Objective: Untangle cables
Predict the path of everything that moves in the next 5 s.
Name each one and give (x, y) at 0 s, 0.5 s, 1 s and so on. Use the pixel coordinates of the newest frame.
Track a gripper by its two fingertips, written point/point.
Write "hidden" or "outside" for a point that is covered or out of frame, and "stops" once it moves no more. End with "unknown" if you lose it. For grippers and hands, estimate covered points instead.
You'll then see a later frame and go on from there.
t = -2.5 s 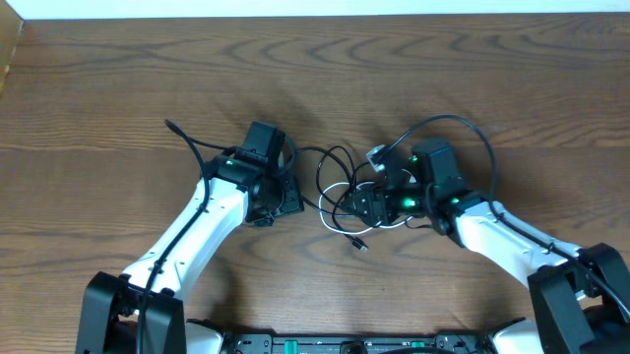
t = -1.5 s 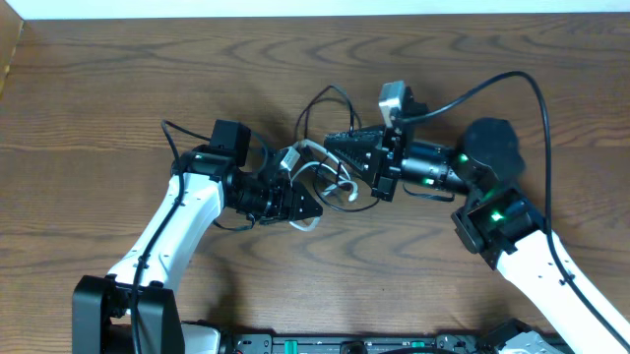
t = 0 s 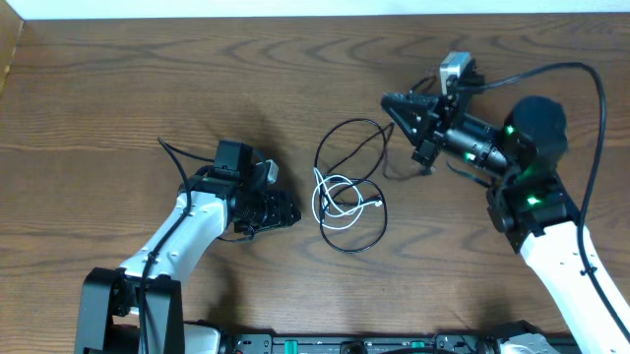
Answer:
black cable: (364, 177) (375, 183) (386, 184) stops
robot's left gripper: (275, 220)/(299, 216) (272, 221)/(297, 216) (266, 218)/(292, 213) (255, 215)/(286, 211) (255, 215)/(286, 210) stops
robot's right gripper: (385, 105)/(385, 105) (407, 164)/(436, 162) (406, 170)/(450, 169) stops

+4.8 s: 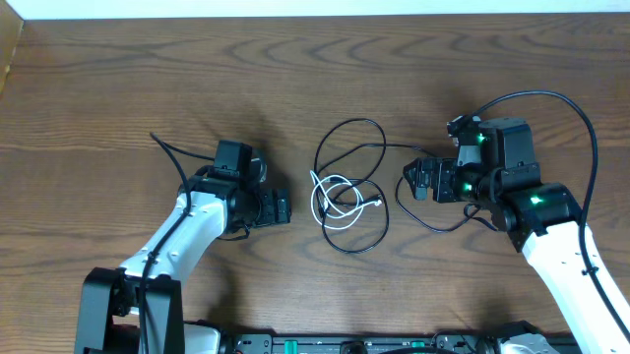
white cable: (340, 200) (340, 200) (340, 200) (340, 200) (340, 200) (335, 202) (332, 203) (332, 205) (332, 205) (329, 204) (327, 203)
robot's left gripper: (251, 218)/(290, 212) (250, 219)/(290, 213) (251, 209)/(292, 204) (281, 200)/(290, 199) (272, 206)/(300, 201) (272, 207)/(300, 201) (270, 218)/(295, 213) stops
robot's right gripper: (406, 170)/(450, 169) (405, 169)/(449, 171) (379, 160)/(414, 171) (348, 182)/(385, 186) (321, 198)/(359, 195) (311, 209)/(347, 203) (311, 209)/(347, 203) (308, 197)/(336, 188) (317, 206)/(349, 198) (333, 204)/(334, 203) (327, 204)/(327, 204)

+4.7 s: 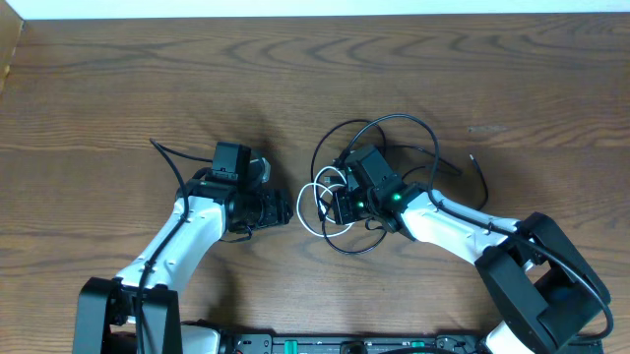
robot's right gripper: (332, 203)/(332, 203) (327, 204)/(327, 204) (323, 204)/(328, 202) (318, 205)/(335, 200) (326, 203)/(326, 203) (327, 203)/(327, 203) (326, 203)/(326, 203) (316, 206)/(336, 199) (314, 207)/(338, 199) (320, 206)/(336, 200) (328, 203)/(329, 203)

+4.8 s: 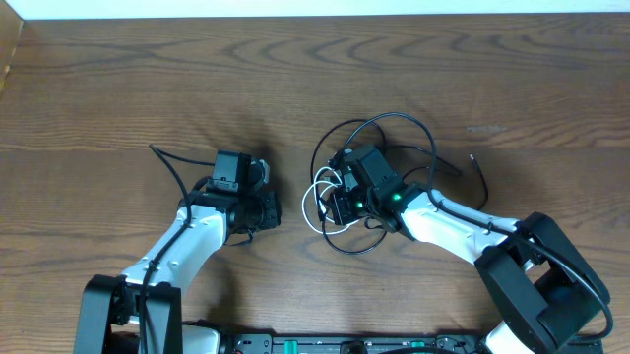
white cable: (329, 202) (329, 203) (331, 203) (332, 204) (333, 204) (333, 205) (333, 206) (332, 204) (345, 184) (406, 163) (462, 153)
robot's left gripper: (275, 214)/(279, 213) (267, 215)/(284, 212) (279, 216)/(299, 212) (292, 219)/(311, 215) (289, 227)/(309, 222) (282, 227)/(303, 222) (279, 230)/(303, 225) (277, 238)/(306, 229) (295, 241)/(320, 233) (314, 235)/(331, 234) (296, 241)/(321, 240)
robot's right gripper: (329, 202)/(329, 202) (324, 202)/(334, 198) (331, 197)/(342, 194) (319, 195)/(329, 191) (312, 195)/(317, 194) (305, 202)/(305, 202) (300, 203)/(300, 203) (300, 194)/(300, 194) (325, 174)/(325, 174) (405, 144)/(405, 144) (513, 104)/(513, 104)

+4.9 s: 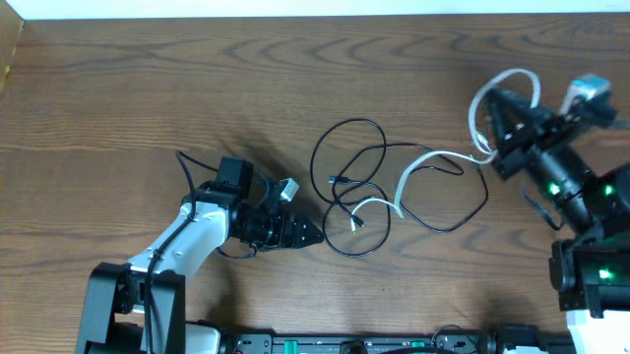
white cable: (464, 148) (454, 174) (444, 200) (435, 208) (425, 211) (423, 215) (405, 220) (391, 222) (393, 219) (397, 218) (401, 222)
robot's left gripper: (298, 240)/(322, 239) (293, 241)/(318, 240) (285, 240)/(312, 240) (278, 238)/(308, 239) stops
robot's right gripper: (492, 94)/(492, 94) (526, 154)/(526, 154) (495, 174)/(495, 174) (476, 160)/(507, 192) (470, 166)/(501, 200) (429, 171)/(461, 198) (367, 188)/(406, 198) (337, 204)/(378, 200) (328, 213)/(368, 206) (329, 220)/(361, 213) (340, 216)/(348, 215)

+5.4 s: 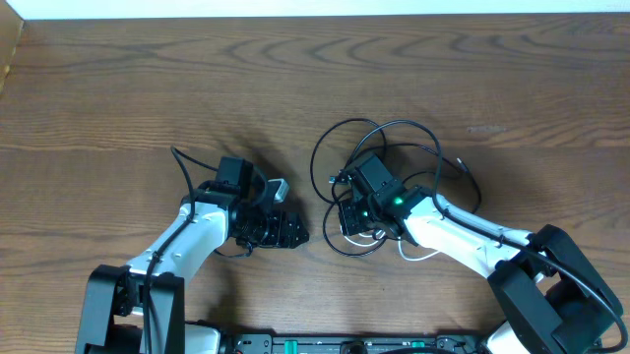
white cable: (397, 239) (394, 243) (393, 244) (393, 245) (393, 246) (393, 246) (393, 247) (393, 247) (393, 249) (391, 254) (390, 257)
robot's left gripper: (278, 237)/(307, 238) (278, 237)/(307, 238) (278, 237)/(307, 238) (278, 237)/(307, 238) (278, 237)/(307, 238) (278, 237)/(307, 238) (278, 237)/(307, 238) (278, 237)/(307, 238) (278, 237)/(307, 238) (277, 236)/(306, 237) (272, 233)/(280, 233)
robot's right gripper: (344, 216)/(344, 216) (338, 216)/(338, 216) (329, 219)/(329, 219) (324, 222)/(324, 222) (322, 222)/(322, 222) (322, 223)/(322, 223) (320, 226)/(320, 226) (319, 227)/(319, 227) (317, 229)/(317, 229) (311, 239)/(311, 239) (314, 237)/(314, 237)

